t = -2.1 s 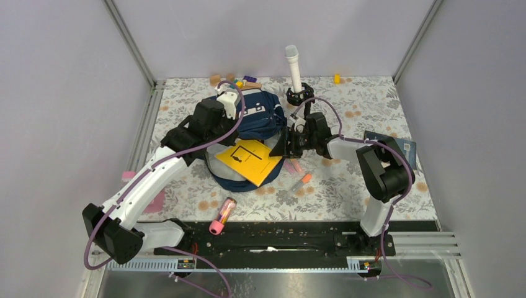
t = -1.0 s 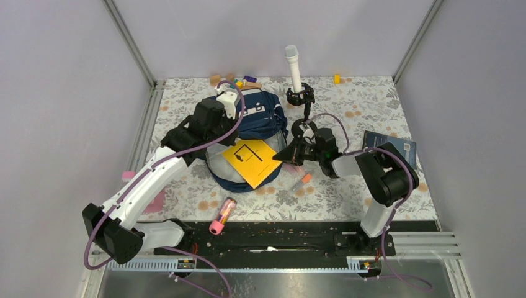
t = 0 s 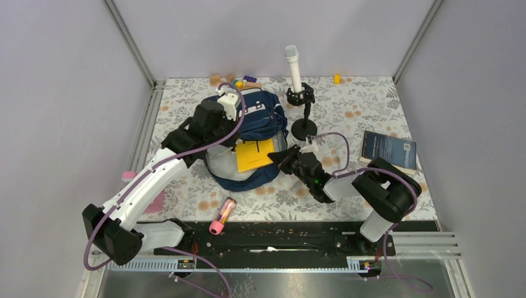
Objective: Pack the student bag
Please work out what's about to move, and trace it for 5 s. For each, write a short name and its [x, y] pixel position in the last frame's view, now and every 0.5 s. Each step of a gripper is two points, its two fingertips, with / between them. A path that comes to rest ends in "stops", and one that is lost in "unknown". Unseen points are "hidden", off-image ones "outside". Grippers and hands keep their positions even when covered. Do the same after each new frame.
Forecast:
yellow book: [253, 149] [251, 141] [250, 138] [248, 135] [247, 132] stops
robot's right gripper: [271, 154]/[271, 154] [266, 146]/[267, 146] [259, 133]/[260, 133] [261, 135]/[272, 139] [271, 143]/[285, 144] [323, 146]/[346, 149] [353, 148]/[377, 151] [358, 152]/[381, 153] [355, 153]/[373, 152] [363, 156]/[371, 155] [367, 156]/[367, 156]

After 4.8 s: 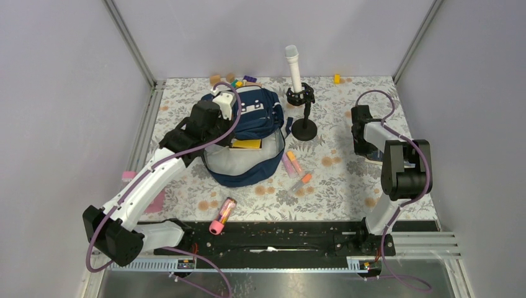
robot's left gripper: [234, 134]/[234, 134] [234, 134]/[234, 134] [234, 134]/[234, 134] [221, 128]/[245, 134] [220, 126]/[244, 132] stops
robot's right gripper: [368, 156]/[368, 156] [364, 156]/[364, 156] [346, 162]/[346, 161] [353, 156]/[375, 154] [366, 157]/[377, 157] [369, 157]/[369, 157] [366, 138]/[386, 142] [360, 145]/[380, 155] [351, 148]/[369, 158] [376, 136]/[387, 155] [377, 153]/[376, 173]

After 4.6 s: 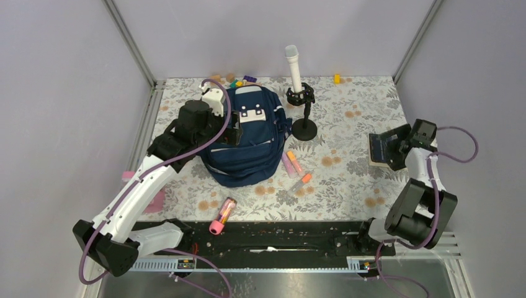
robot's left gripper: [217, 125]/[242, 130] [217, 124]/[241, 130] [214, 124]/[239, 129] [214, 123]/[239, 129] [214, 123]/[239, 129] [213, 123]/[239, 129] [213, 123]/[238, 128] [213, 123]/[238, 128] [213, 122]/[238, 128] [249, 129]/[269, 143] [253, 128]/[273, 142]
robot's right gripper: [378, 139]/[386, 160] [379, 151]/[377, 171] [378, 157]/[378, 157] [379, 159]/[379, 159] [368, 166]/[368, 166] [372, 158]/[380, 170] [383, 142]/[402, 152] [360, 154]/[379, 165] [347, 162]/[366, 173] [399, 135]/[416, 152] [386, 148]/[405, 161]

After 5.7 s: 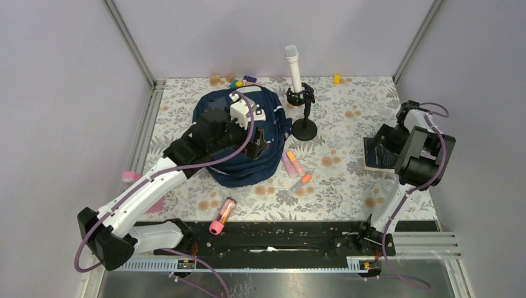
dark blue paperback book: [390, 155] [390, 155] [390, 155] [390, 155] [390, 155] [390, 155] [390, 155] [390, 155] [386, 153] [366, 151] [342, 148]
robot's left gripper: [248, 130]/[268, 144] [270, 127]/[290, 137] [332, 138]/[350, 148] [352, 167]/[365, 184] [371, 153]/[379, 176] [351, 169]/[358, 191] [340, 153]/[353, 176] [328, 161]/[339, 182] [324, 157]/[335, 177] [322, 159]/[334, 179] [316, 162]/[328, 181]
robot's right gripper: [371, 154]/[390, 166] [375, 151]/[396, 162] [389, 134]/[410, 150] [384, 145]/[402, 163] [384, 143]/[401, 162] [387, 144]/[403, 164] [406, 140]/[421, 160] [414, 162]/[431, 178] [400, 159]/[415, 172] [379, 151]/[395, 157] [357, 150]/[373, 150]

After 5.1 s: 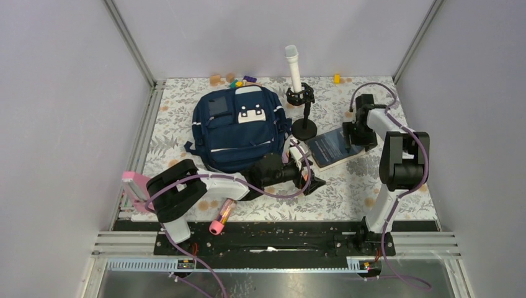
dark blue paperback book: [334, 147] [327, 150] [325, 150] [320, 148] [315, 146] [314, 147] [318, 151] [319, 153] [315, 136] [299, 119] [299, 138]
white microphone on black stand: [300, 95] [300, 95] [299, 95] [298, 92] [298, 87] stops
pink highlighter: [288, 165] hidden hidden hidden hidden [281, 173] hidden hidden [278, 175] stops
robot's left gripper: [314, 163]/[326, 182] [313, 153]/[327, 172] [307, 161]/[320, 180] [308, 157]/[320, 172] [307, 156]/[319, 172] [299, 154]/[314, 170] [305, 151]/[321, 167] [318, 153]/[320, 155] [299, 140]/[301, 142] [270, 121]/[273, 122] [262, 142]/[264, 145]
robot's right gripper: [348, 152]/[364, 151] [340, 147]/[361, 150] [337, 150]/[354, 159] [331, 142]/[344, 153] [324, 140]/[329, 147] [323, 141]/[324, 142] [330, 143]/[331, 144] [333, 138]/[337, 142] [349, 102]/[365, 114] [365, 115]/[383, 128] [324, 130]/[333, 129]

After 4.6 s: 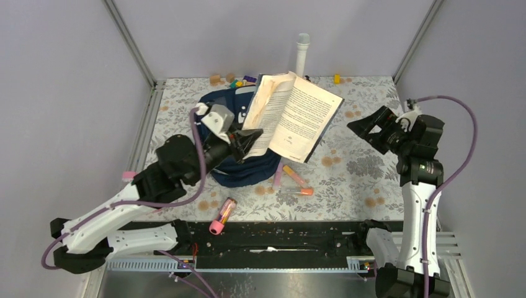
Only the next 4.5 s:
dark blue paperback book: [291, 118] [302, 146] [292, 151] [292, 151] [292, 147] [300, 140] [307, 135] [316, 147] [317, 155] [316, 159]
robot's left gripper: [260, 127]/[262, 129] [267, 149]/[268, 151] [274, 154]/[275, 156] [276, 156]/[277, 159] [281, 155]/[282, 158] [282, 146]/[282, 150] [254, 135]/[268, 154] [236, 134]/[255, 153] [231, 150]/[247, 165] [238, 168]/[249, 181]
robot's right gripper: [349, 124]/[363, 134] [321, 131]/[326, 127] [320, 145]/[314, 131] [311, 139]/[304, 126] [312, 142]/[302, 128] [312, 140]/[310, 137] [314, 134]/[315, 133] [320, 144]/[323, 144] [322, 152]/[324, 152] [320, 154]/[323, 155]

